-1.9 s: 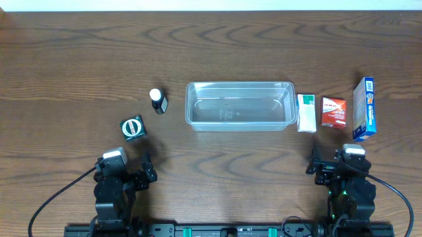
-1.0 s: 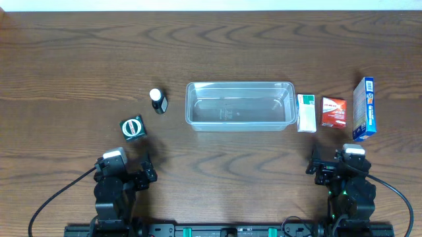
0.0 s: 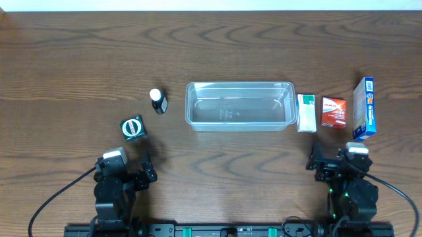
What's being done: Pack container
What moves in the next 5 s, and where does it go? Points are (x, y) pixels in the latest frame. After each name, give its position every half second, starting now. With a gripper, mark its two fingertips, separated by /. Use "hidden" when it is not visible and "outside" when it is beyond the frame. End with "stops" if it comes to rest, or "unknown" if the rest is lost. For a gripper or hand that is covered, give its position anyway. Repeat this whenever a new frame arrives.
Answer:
blue Kool Fever box: (365, 109) (365, 109) (365, 109) (365, 109) (365, 109) (362, 109) (343, 71) (300, 60) (254, 83) (256, 95) (256, 92)
robot's right gripper: (317, 139)/(352, 143) (327, 115)/(359, 122) (323, 69)/(359, 77) (362, 79)/(393, 99) (358, 96)/(383, 109) (362, 105)/(369, 109) (372, 78)/(372, 78) (272, 64)/(272, 64) (255, 84)/(255, 84) (257, 93)/(257, 93) (257, 89)/(257, 89)

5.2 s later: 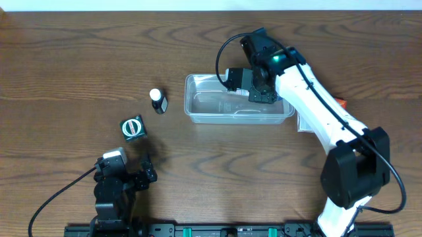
blue Kool Fever box: (256, 92) (257, 92) (258, 92) (258, 92) (258, 92) (258, 92) (257, 96) (255, 103) stops
robot's right gripper: (258, 90)/(258, 89) (254, 92)/(254, 91) (254, 73)/(254, 73) (260, 86)/(260, 86) (254, 97)/(254, 97) (258, 77)/(258, 77) (255, 94)/(255, 94) (239, 93)/(239, 93) (270, 77)/(272, 77) (325, 98)/(343, 107) (324, 104)/(346, 118)

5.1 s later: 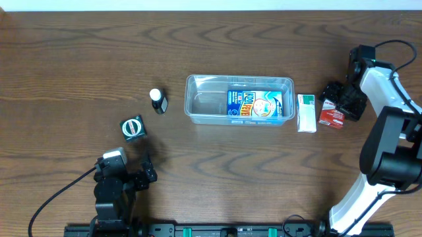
red medicine box: (332, 113) (329, 111) (311, 91) (280, 90) (279, 93) (278, 96) (276, 100) stops
white and green box: (307, 113) (306, 113) (306, 113) (306, 113) (306, 113) (306, 113) (306, 113) (306, 113) (307, 114) (308, 114) (318, 107)
robot's right gripper: (323, 104)/(344, 117) (324, 112)/(338, 120) (295, 78)/(312, 82) (270, 90)/(286, 92) (269, 93)/(287, 96) (267, 93)/(289, 96) (267, 91)/(289, 94) (314, 67)/(341, 78) (304, 99)/(326, 110) (299, 111)/(317, 117) (313, 115)/(325, 118)

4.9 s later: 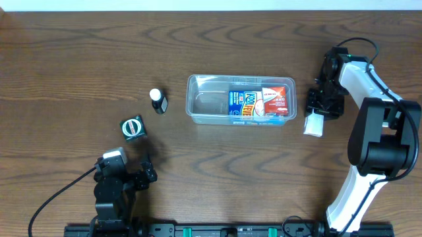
white and green box: (315, 117) (320, 86) (284, 87) (248, 87) (243, 89) stops
clear plastic container: (241, 100) (241, 100) (241, 100) (241, 100) (241, 96) (240, 92) stops
robot's left gripper: (117, 151)/(149, 147) (117, 151)/(149, 147) (117, 151)/(149, 147) (117, 151)/(149, 147) (117, 151)/(149, 147) (117, 151)/(149, 147) (117, 151)/(149, 147) (117, 151)/(149, 147) (117, 151)/(149, 146) (112, 140)/(143, 132) (95, 88)/(129, 73)
robot's right gripper: (308, 116)/(322, 119) (311, 66)/(322, 66) (234, 89)/(238, 80) (244, 94)/(246, 86) (244, 98)/(246, 83) (231, 76)/(241, 59) (319, 63)/(343, 80) (333, 63)/(357, 89) stops

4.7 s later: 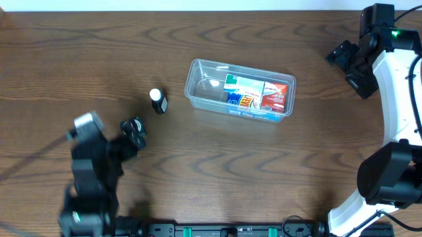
small dark green box with white ring: (133, 128) (133, 128) (133, 128) (133, 129) (128, 124) hidden hidden hidden hidden hidden (240, 100)
robot's left gripper: (101, 122)/(134, 108) (96, 92)/(128, 78) (112, 114)/(140, 103) (121, 127)/(147, 117) (125, 124)/(141, 118) (121, 66)/(141, 63) (204, 49)/(224, 56) (236, 67)/(255, 77) (241, 85)/(259, 95) (243, 83)/(262, 90) (238, 88)/(263, 95)

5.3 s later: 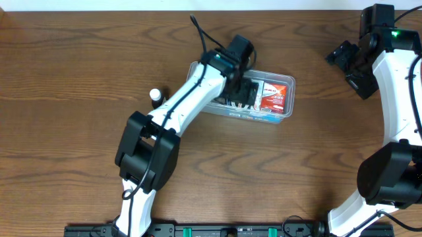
dark bottle with white cap: (158, 101) (158, 101) (158, 101) (158, 101) (158, 101) (158, 101) (167, 61) (213, 66) (214, 79) stops
robot's left gripper: (232, 86)/(260, 93) (187, 50)/(219, 52) (129, 72)/(160, 70) (141, 90)/(168, 90) (154, 88)/(171, 90) (156, 88)/(163, 89) (166, 43)/(174, 44) (214, 55)/(222, 57) (217, 70)/(223, 71) (206, 67)/(233, 72) (130, 10)/(172, 12)

